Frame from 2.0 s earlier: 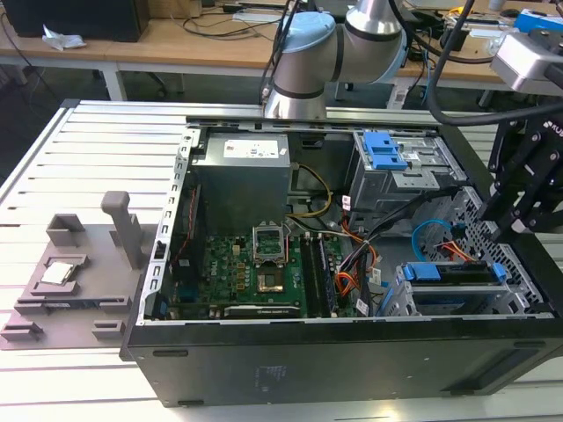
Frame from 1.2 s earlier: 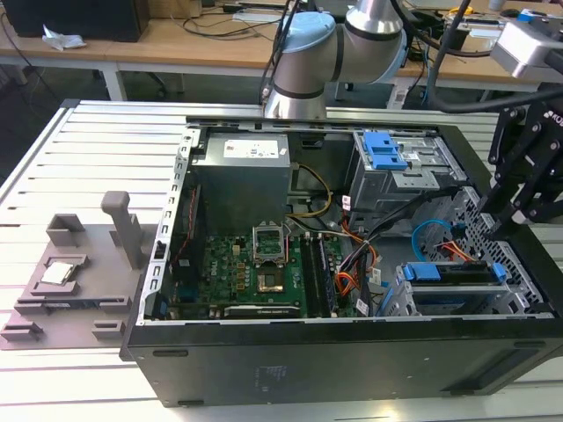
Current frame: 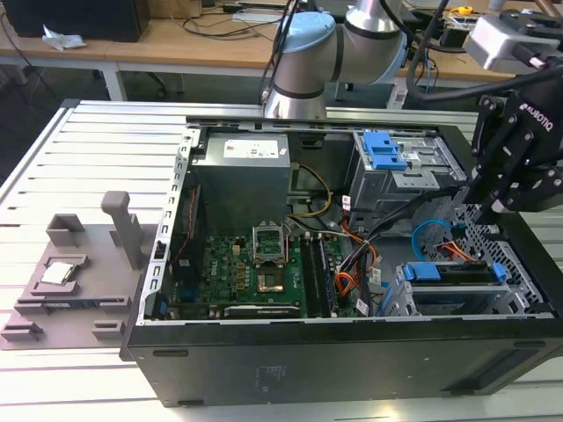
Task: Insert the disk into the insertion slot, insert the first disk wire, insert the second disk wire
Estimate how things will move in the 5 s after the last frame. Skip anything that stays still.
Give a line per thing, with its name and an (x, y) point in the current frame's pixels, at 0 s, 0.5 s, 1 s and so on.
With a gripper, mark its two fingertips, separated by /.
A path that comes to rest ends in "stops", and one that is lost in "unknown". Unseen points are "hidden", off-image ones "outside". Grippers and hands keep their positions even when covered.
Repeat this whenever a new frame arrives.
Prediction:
gripper: (473, 197)/(484, 215) (460, 205)/(471, 222) (453, 210)/(466, 227) (452, 214)/(465, 231) (454, 216)/(463, 229) (457, 221)/(460, 225) (457, 220)/(460, 225) (454, 216)/(463, 229) (451, 219)/(461, 232) (451, 220)/(460, 232) (454, 224)/(457, 228)

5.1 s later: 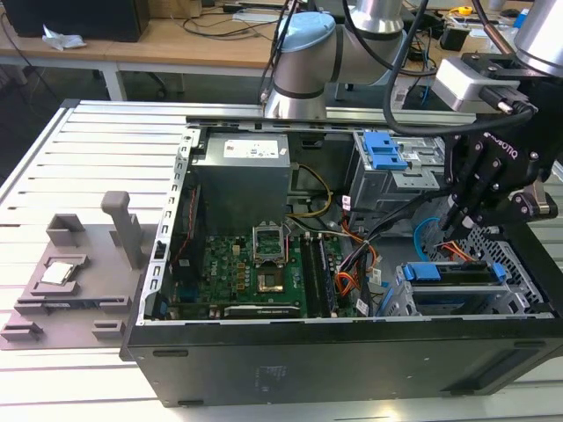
blue SATA cable: (432, 232) (433, 237) (434, 239) (435, 240) (435, 241) (436, 241) stops
gripper: (454, 224)/(457, 228) (455, 226)/(458, 230) (462, 238)/(465, 242) (462, 240)/(465, 244) (461, 240)/(463, 244) (460, 240)/(462, 244) (460, 240)/(462, 244) (458, 242)/(461, 247) (457, 245)/(459, 249) stops

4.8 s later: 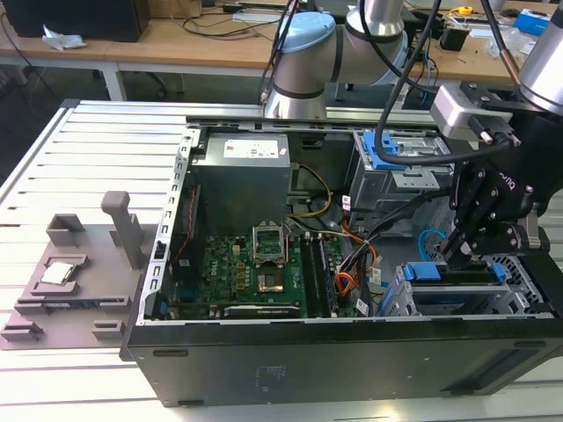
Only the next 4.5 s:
gripper: (455, 248)/(458, 252) (457, 249)/(459, 253) (458, 249)/(460, 253) (459, 249)/(461, 254) (458, 251)/(460, 255) (458, 253)/(460, 258) (457, 257)/(459, 261) (457, 256)/(459, 262) (461, 247)/(466, 257) (478, 231)/(478, 231)

